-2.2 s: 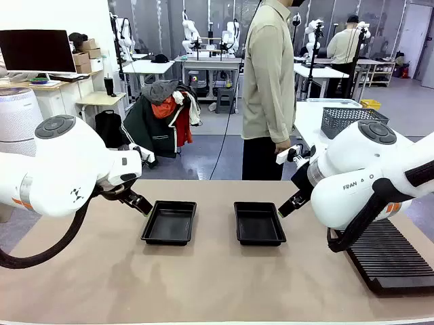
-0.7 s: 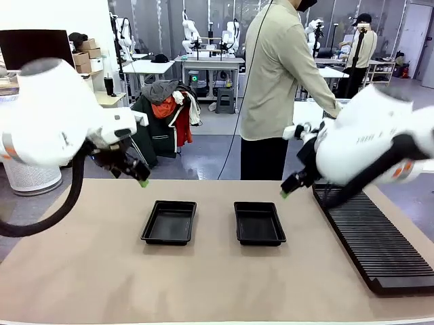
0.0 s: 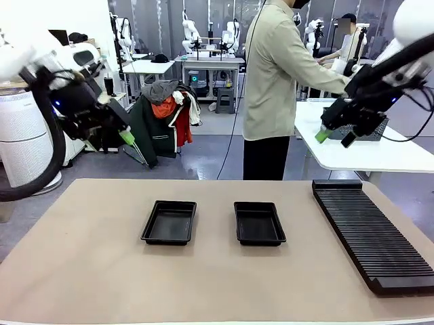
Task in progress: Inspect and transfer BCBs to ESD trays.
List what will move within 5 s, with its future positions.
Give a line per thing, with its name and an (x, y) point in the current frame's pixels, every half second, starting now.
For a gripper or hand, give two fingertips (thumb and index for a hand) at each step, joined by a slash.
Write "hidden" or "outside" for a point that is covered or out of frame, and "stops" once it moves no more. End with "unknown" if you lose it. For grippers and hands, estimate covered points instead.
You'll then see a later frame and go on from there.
green circuit board: hidden hidden (345, 72) (347, 78) (345, 79) (346, 76) (348, 75) (346, 77) (344, 79) (342, 81) (341, 83)
hand on the left: (359, 87)/(363, 89) (351, 66)/(355, 70) (343, 69)/(346, 72) (325, 79)/(327, 82) (326, 82)/(328, 85) (338, 78)/(341, 81) (347, 75)/(349, 77) (346, 76)/(348, 79) (345, 78)/(347, 81) stops
hand on the right: outside (342, 64)/(349, 62) (341, 65)/(348, 64) (340, 76)/(352, 71) (337, 80)/(351, 74) (337, 76)/(347, 73) (338, 73)/(343, 72) (337, 73)/(342, 73) (334, 76)/(340, 76) (332, 77)/(338, 77) outside
robot's left gripper: (132, 146)/(103, 151) (114, 113)/(83, 125) (100, 70)/(67, 86) (97, 54)/(64, 72) (97, 49)/(66, 71) (92, 41)/(60, 65) (91, 32)/(57, 57) (87, 33)/(51, 56) (86, 32)/(49, 53) (84, 32)/(46, 52) (83, 33)/(45, 52)
robot's right gripper: (340, 148)/(317, 143) (370, 129)/(346, 113) (394, 105)/(370, 81) (406, 89)/(384, 62) (405, 89)/(383, 61) (411, 82)/(389, 54) (426, 73)/(402, 47) (431, 72)/(405, 46) outside/(407, 46) stops

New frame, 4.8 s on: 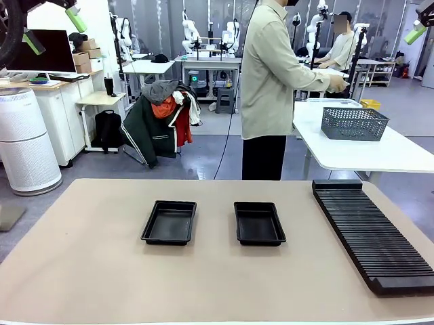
green circuit board: (341, 83) (341, 82) (341, 81) (341, 80) (341, 79) (341, 79) (334, 70) (307, 99) (338, 140) (363, 176) (363, 191)
hand on the left: (346, 81)/(349, 84) (345, 81)/(347, 84) (343, 81)/(346, 84) (342, 81)/(344, 85) (342, 82)/(344, 85) (342, 82)/(344, 85) (335, 66)/(339, 76) (305, 96)/(306, 102) (263, 127)/(266, 133) (227, 152)/(234, 158) (222, 153)/(229, 158)
hand on the right: outside outside outside outside outside outside outside (307, 89)/(312, 91) (340, 130)/(346, 132) (366, 164)/(373, 167) (366, 176)/(374, 181)

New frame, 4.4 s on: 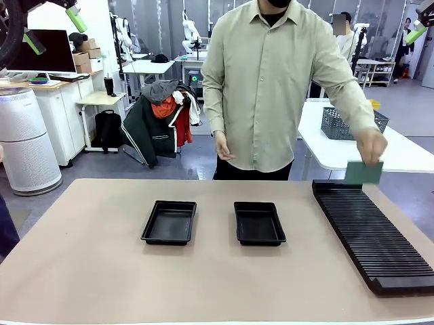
green circuit board: (363, 173) (363, 188) (362, 203) (362, 209) stops
hand on the left: (229, 152)/(235, 158) (223, 153)/(230, 158) (217, 153)/(224, 159) (216, 158)/(222, 164) (217, 167)/(220, 173) (237, 167)/(236, 173) (259, 162)/(256, 169) (283, 151)/(280, 156) (317, 110)/(317, 115) (355, 100)/(354, 106) (360, 115)/(361, 120)
hand on the right: (366, 162)/(373, 165) (366, 174)/(374, 178) (366, 186)/(374, 192) (340, 174)/(345, 181) (296, 147)/(297, 154) (289, 140)/(290, 145) outside outside outside outside outside
robot's right gripper: outside/(406, 46) outside/(406, 46) outside/(406, 46) outside/(406, 46) outside/(406, 46) outside/(410, 83) (412, 120)/(400, 130) (399, 146)/(403, 165) (386, 169)/(398, 188) (375, 183)/(388, 201) (361, 192)/(374, 210)

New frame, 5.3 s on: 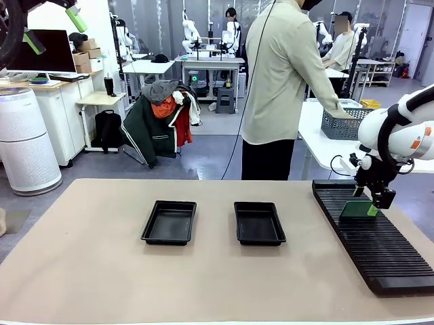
green circuit board: (362, 209) (362, 209) (362, 209) (362, 209) (362, 209) (362, 209) (362, 209) (363, 207) (372, 197) (398, 161) (423, 125)
hand on the left: (352, 120)/(355, 123) (353, 101)/(356, 105) (354, 82)/(357, 86) (352, 72)/(355, 77) (344, 76)/(347, 81) (337, 80)/(339, 86) (334, 85)/(335, 91) (334, 89)/(334, 95) (340, 88)/(341, 93) (346, 85)/(347, 89) (353, 82)/(353, 86)
hand on the right: outside outside outside (337, 68)/(344, 67) (340, 74)/(351, 70) (344, 80)/(357, 73) (344, 83)/(359, 74) (342, 84)/(356, 77) (342, 85)/(352, 83) (340, 82)/(348, 81) (337, 79)/(344, 78)
robot's right gripper: (357, 197)/(370, 214) (356, 197)/(369, 215) (356, 197)/(369, 215) (359, 198)/(370, 213) (358, 203)/(366, 213) (360, 205)/(364, 211) (363, 208)/(363, 209) (363, 208)/(364, 208) (372, 200)/(372, 200) (407, 164)/(407, 165) (429, 126)/(429, 126)

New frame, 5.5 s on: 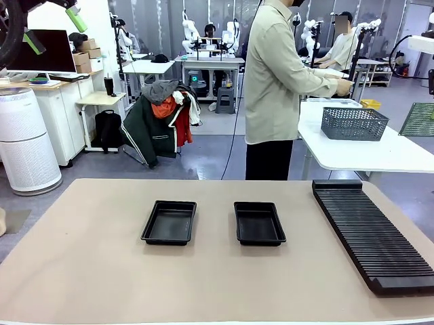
green circuit board: (426, 120) (426, 120) (422, 123) (408, 129) (352, 149) (297, 167) (248, 183) (206, 193) (178, 201) (165, 212) (165, 220)
hand on the left: (352, 83)/(352, 87) (350, 84)/(350, 88) (350, 87)/(351, 91) (351, 86)/(352, 92) (351, 82)/(352, 89) (346, 89)/(348, 93) outside outside outside outside outside
robot's right gripper: (433, 119)/(433, 119) (432, 119)/(433, 120) (432, 119)/(433, 120) (413, 128)/(413, 129) (359, 148)/(359, 148) (303, 167)/(302, 166) (255, 182)/(255, 182) (207, 193)/(207, 193) (178, 196)/(177, 195) (166, 211)/(166, 211) (167, 217)/(166, 217)

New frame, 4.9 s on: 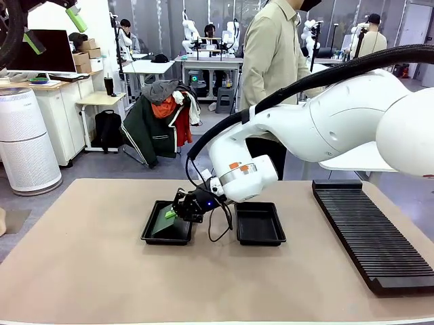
green circuit board: (165, 219) (165, 220) (165, 220) (167, 222) (175, 221) (173, 227) stops
hand on the left: outside (271, 146)/(268, 153) (265, 141)/(262, 147) (272, 138)/(269, 144) outside outside outside outside outside outside outside
robot's right gripper: (167, 216)/(166, 216) (166, 217)/(166, 217) (167, 217)/(166, 217) (170, 219)/(164, 212) (182, 218)/(164, 204) (199, 206)/(171, 196) (199, 195)/(169, 190) stops

